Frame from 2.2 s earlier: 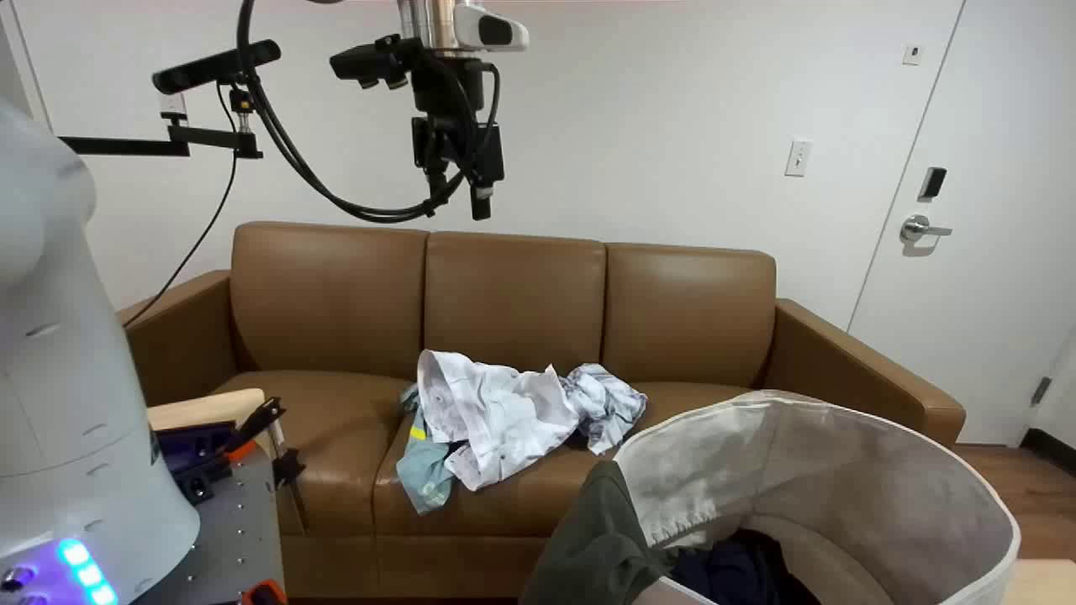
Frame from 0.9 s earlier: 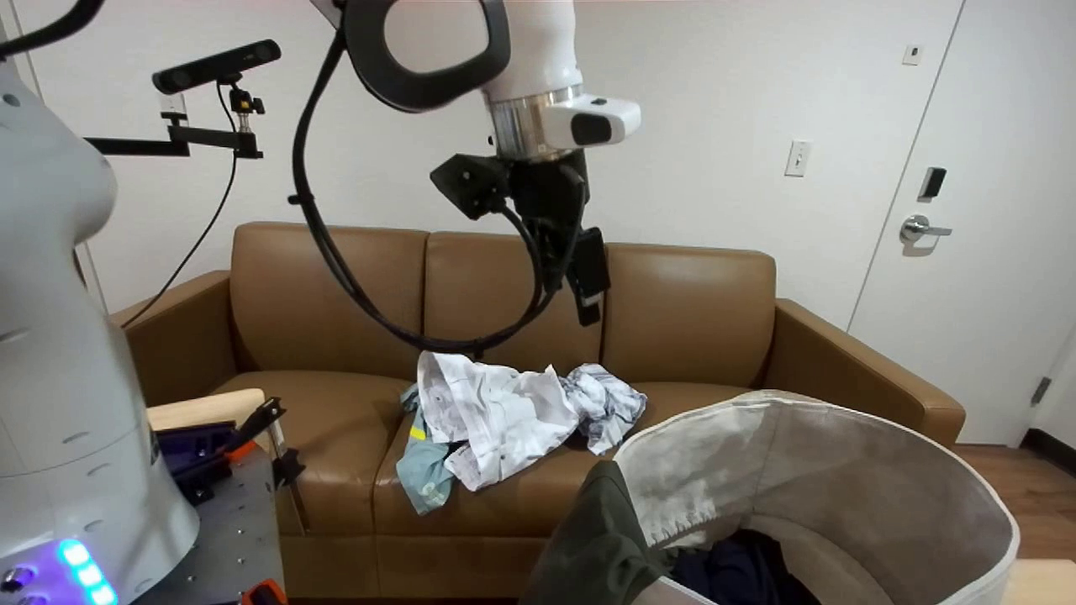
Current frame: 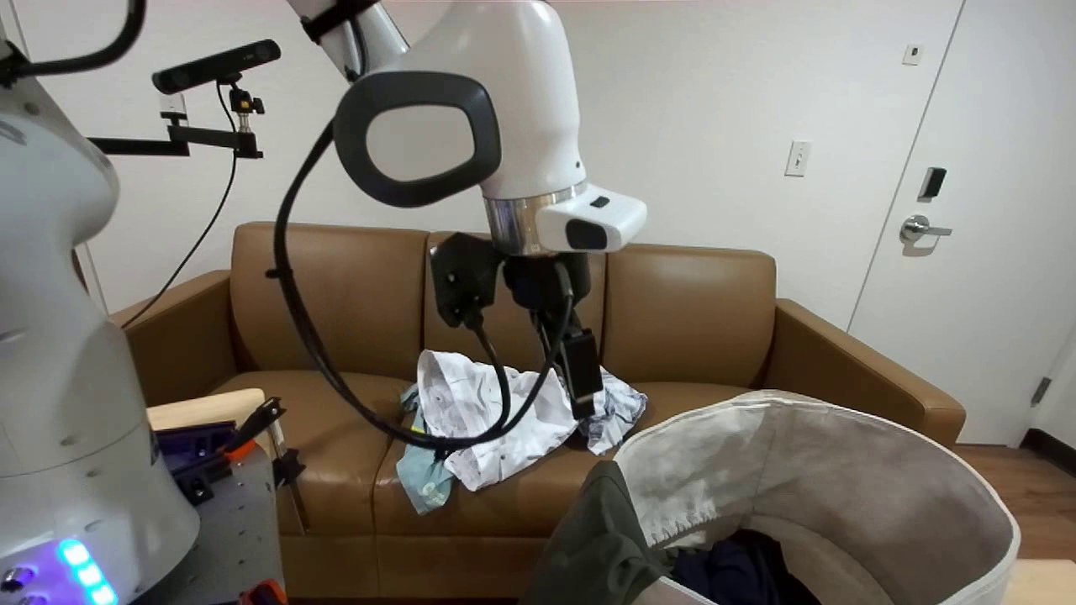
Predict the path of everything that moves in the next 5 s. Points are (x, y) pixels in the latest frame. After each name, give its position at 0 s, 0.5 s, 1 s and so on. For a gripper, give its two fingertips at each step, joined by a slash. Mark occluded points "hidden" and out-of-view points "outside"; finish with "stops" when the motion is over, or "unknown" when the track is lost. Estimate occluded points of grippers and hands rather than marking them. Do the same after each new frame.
beige fabric laundry hamper: (815, 516) (815, 516) (815, 516) (815, 516) (815, 516) (821, 518) (828, 521) (829, 521) (837, 522) (844, 523) (845, 523)
dark olive garment: (597, 551) (597, 551) (597, 551) (597, 551) (597, 551) (598, 554) (602, 562) (608, 563) (613, 556) stops
gripper: (580, 411)/(555, 365) (612, 449)/(583, 397) (627, 439)/(597, 388) (726, 489)/(684, 420) (711, 554)/(673, 476) (689, 570)/(659, 496) outside outside/(690, 597) outside/(761, 554) outside/(762, 560) outside/(762, 586)

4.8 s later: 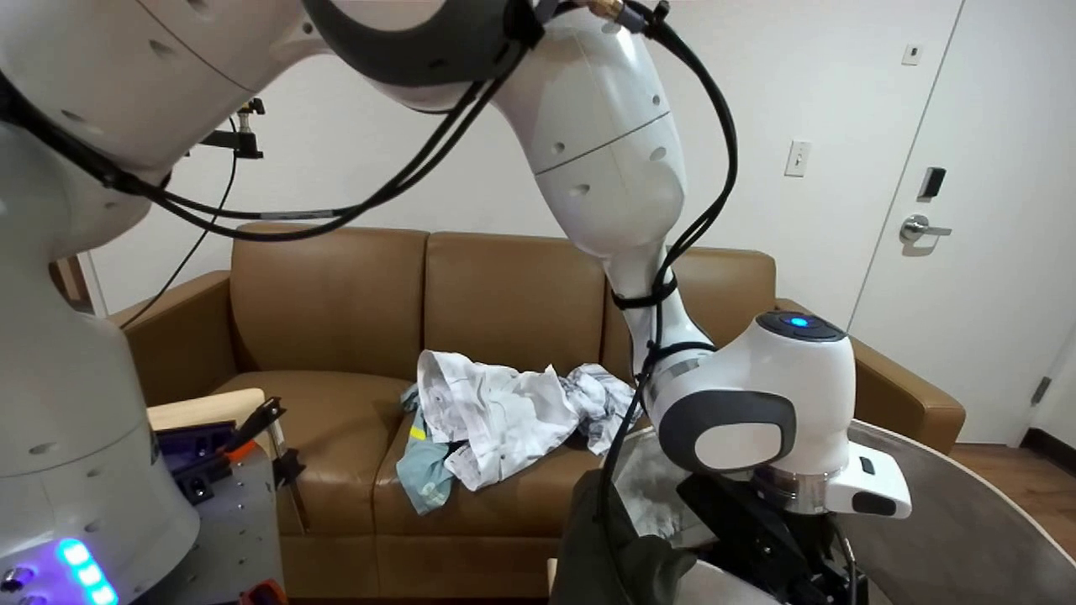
dark olive garment: (615, 555) (623, 559) (640, 560) (649, 560) (652, 560) (653, 560) (644, 566) (644, 566) (644, 566) (642, 567) (631, 571)
gripper: outside/(760, 569) outside outside (942, 597)/(862, 544) (932, 583)/(857, 530) (951, 564)/(871, 513) (1031, 439)/(930, 407) (909, 509)/(835, 463) outside/(794, 548) outside/(783, 562) outside/(784, 597)

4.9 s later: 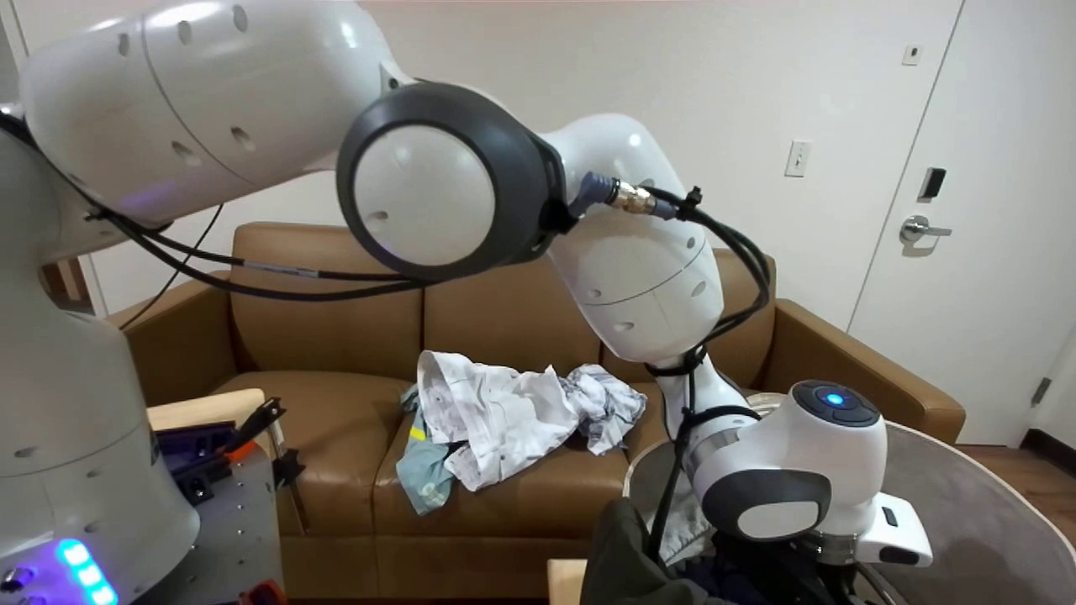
gripper: outside/(780, 589) outside outside outside outside outside outside outside outside outside outside

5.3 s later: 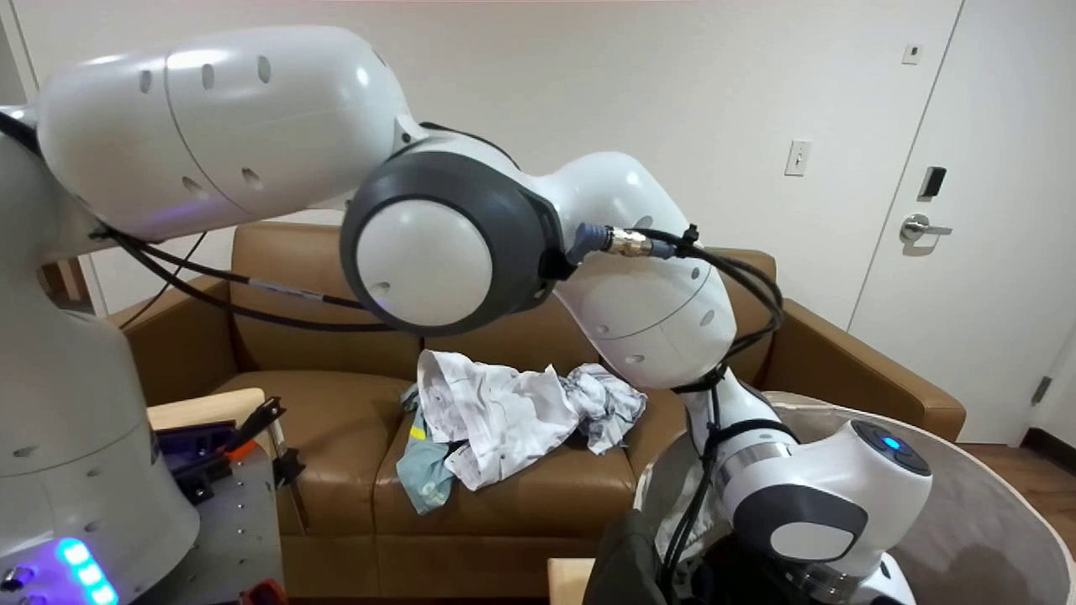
navy blue garment: hidden (801, 569) (815, 560) (853, 510) (890, 460) (909, 383) (874, 292) (786, 252) (706, 234) (676, 277) (622, 321)
gripper: outside (847, 556)/(838, 549) (844, 564)/(835, 557) (909, 425)/(899, 423) (908, 413)/(898, 410) (922, 262)/(913, 263) (899, 234)/(890, 236) (766, 176)/(760, 178) (751, 179)/(746, 181) (662, 218)/(657, 219) (634, 273)/(630, 274)

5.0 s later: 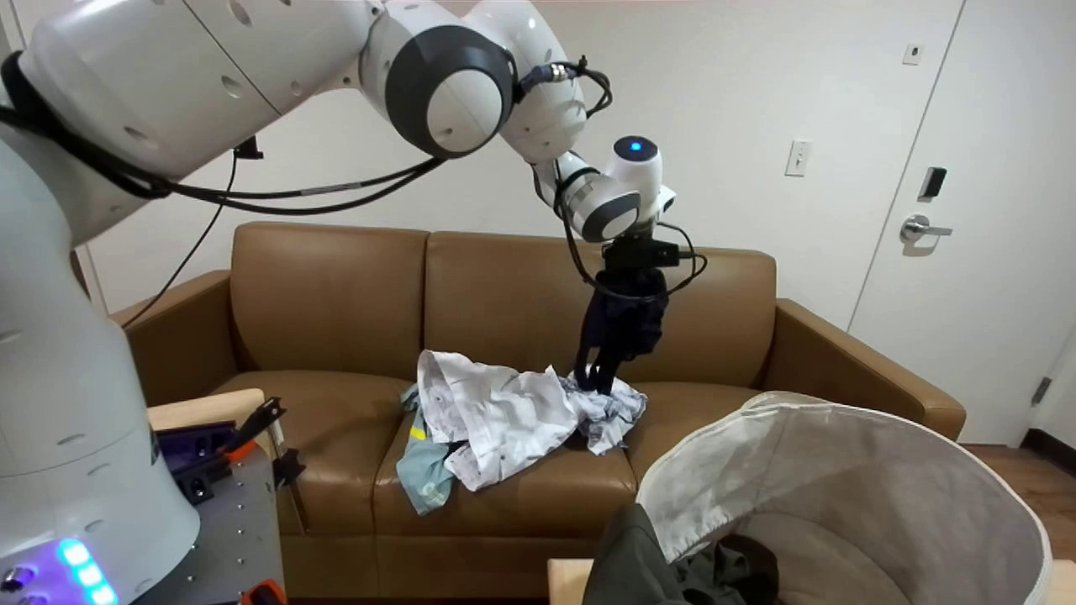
navy blue garment: (622, 321) (617, 329) (607, 344) (591, 365) (586, 385) (584, 396) (582, 410) (588, 429) (597, 450) stops
gripper: (634, 273)/(630, 274) (632, 285)/(627, 285) (615, 310)/(611, 311) (600, 335)/(595, 335) (592, 373)/(588, 373) (590, 384)/(586, 384) (582, 406)/(573, 406) (590, 366)/(564, 364) (600, 299)/(565, 296) stops

